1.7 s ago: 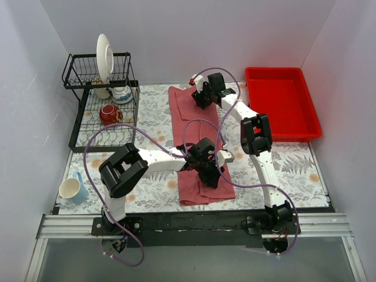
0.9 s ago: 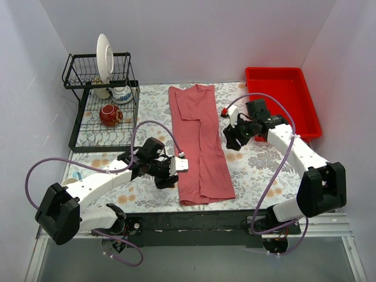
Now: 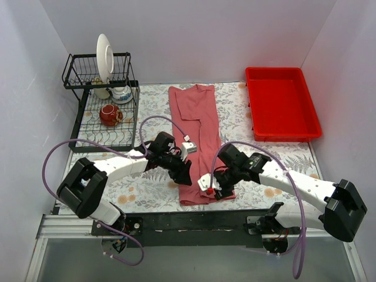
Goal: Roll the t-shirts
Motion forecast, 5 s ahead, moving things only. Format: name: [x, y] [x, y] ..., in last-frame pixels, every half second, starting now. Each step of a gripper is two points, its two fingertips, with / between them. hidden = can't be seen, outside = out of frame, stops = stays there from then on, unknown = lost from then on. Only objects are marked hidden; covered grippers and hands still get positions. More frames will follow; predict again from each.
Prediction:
robot's left gripper: [189, 179]/[192, 184] [190, 170]/[194, 173] [190, 170]/[194, 174] [189, 170]/[193, 174] [188, 165]/[192, 171] [187, 183]/[185, 194] [189, 203]/[183, 212] [196, 208]/[193, 212] [196, 204]/[190, 212] [202, 210]/[201, 212] [198, 201]/[197, 202]
robot's right gripper: [214, 197]/[208, 186] [209, 204]/[203, 197] [207, 203]/[204, 199] [210, 202]/[210, 202] [219, 206]/[216, 202] [231, 186]/[230, 181] [238, 167]/[240, 162] [245, 177]/[245, 172] [245, 178]/[244, 173] [249, 186]/[248, 182] [248, 192]/[245, 186]

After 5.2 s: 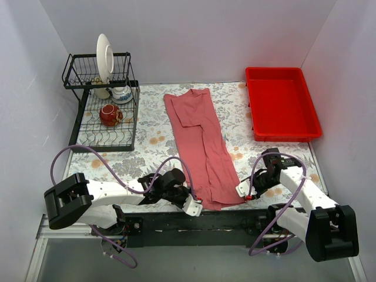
red t-shirt: [203, 150] [202, 150] [202, 150] [202, 150] [202, 150] [202, 148] [200, 145] [199, 142] stops
robot's left gripper: [194, 199]/[194, 201] [192, 200]/[192, 201] [191, 201]/[191, 203] [191, 202]/[190, 203] [191, 202]/[191, 203] [193, 203]/[192, 205] [186, 197]/[186, 198] [185, 183]/[186, 184] [179, 171]/[183, 178] [186, 167]/[190, 175] [196, 183]/[196, 184]
robot's right gripper: [246, 192]/[243, 186] [247, 206]/[242, 198] [246, 203]/[242, 195] [244, 204]/[240, 196] [240, 203]/[238, 200] [243, 190]/[243, 190] [233, 179]/[233, 179] [227, 168]/[227, 168] [225, 160]/[225, 154] [224, 165]/[223, 158] [219, 168]/[219, 165]

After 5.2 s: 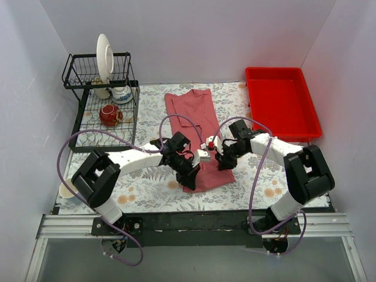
robot's left gripper: [195, 189]/[195, 190] [179, 182]/[181, 184] [181, 168]/[184, 175] [182, 166]/[187, 173] [184, 174]/[187, 178] [184, 175]/[185, 176] [177, 173]/[179, 175] [195, 167]/[197, 177] [196, 181]/[198, 191] [191, 178]/[191, 179] [196, 175]/[196, 176]
robot's right gripper: [219, 169]/[219, 166] [222, 162]/[222, 160] [223, 154]/[226, 148] [223, 164]/[226, 158] [223, 167]/[224, 166] [227, 162]/[227, 162] [226, 158]/[227, 157] [229, 148]/[233, 141] [233, 147]/[238, 139] [234, 168]/[236, 155] [218, 186]/[217, 165]

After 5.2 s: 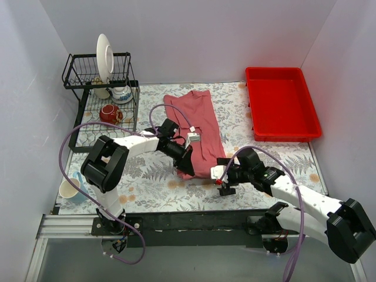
red t-shirt: [196, 136] [194, 136] [193, 135] [194, 136] [195, 138] [199, 143] [198, 143] [197, 141] stops
robot's left gripper: [195, 174]/[195, 175] [190, 174]/[190, 174] [188, 171]/[191, 184] [190, 173]/[192, 183] [186, 168]/[186, 170] [184, 175]/[184, 176] [178, 171]/[178, 173] [177, 158]/[178, 171] [184, 170]/[184, 184] [186, 176]/[186, 178] [187, 165]/[187, 166]
robot's right gripper: [217, 187]/[216, 166] [213, 176]/[214, 165] [211, 171]/[211, 171] [213, 172]/[213, 172] [214, 175]/[214, 175] [216, 174]/[216, 174] [216, 173]/[216, 173] [214, 169]/[214, 169] [214, 170]/[214, 170] [218, 156]/[219, 149] [220, 178]/[219, 160]

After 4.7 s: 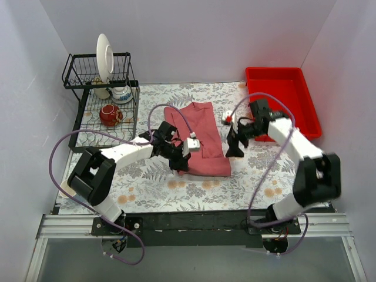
robot's left gripper: [188, 169]/[189, 171] [187, 166]/[187, 168] [183, 164]/[184, 166] [181, 161]/[184, 172] [180, 166]/[181, 168] [179, 177]/[179, 178] [176, 171]/[177, 174] [176, 153]/[177, 167] [184, 169]/[183, 182] [186, 171]/[185, 174] [187, 164]/[187, 166]
robot's right gripper: [225, 156]/[227, 140] [216, 175]/[215, 156] [209, 166]/[209, 164] [206, 162]/[206, 161] [208, 168]/[207, 167] [211, 176]/[211, 175] [211, 174]/[211, 174] [213, 173]/[213, 172] [213, 173]/[213, 173] [216, 162]/[216, 156] [218, 178]/[217, 158]

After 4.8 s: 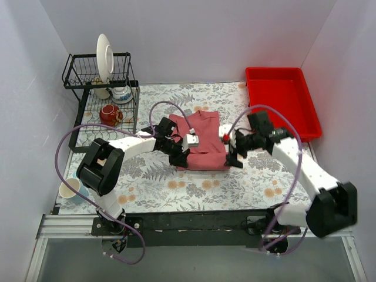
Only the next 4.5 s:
red t-shirt: [200, 142] [196, 144] [193, 145] [195, 157] [194, 159] [193, 159] stops
robot's left gripper: [188, 165]/[188, 167] [186, 166]/[187, 167] [182, 165]/[183, 166] [179, 171]/[179, 172] [177, 173]/[177, 174] [174, 155]/[176, 163] [178, 175]/[178, 186] [180, 177]/[180, 179] [182, 174]/[182, 175] [181, 177]/[181, 178]
robot's right gripper: [223, 163]/[224, 144] [213, 173]/[212, 154] [211, 165]/[211, 163] [213, 176]/[212, 174] [210, 176]/[209, 175] [207, 174]/[207, 173] [207, 174]/[207, 174] [210, 171]/[210, 167] [217, 155]/[220, 137] [215, 179]/[213, 161]

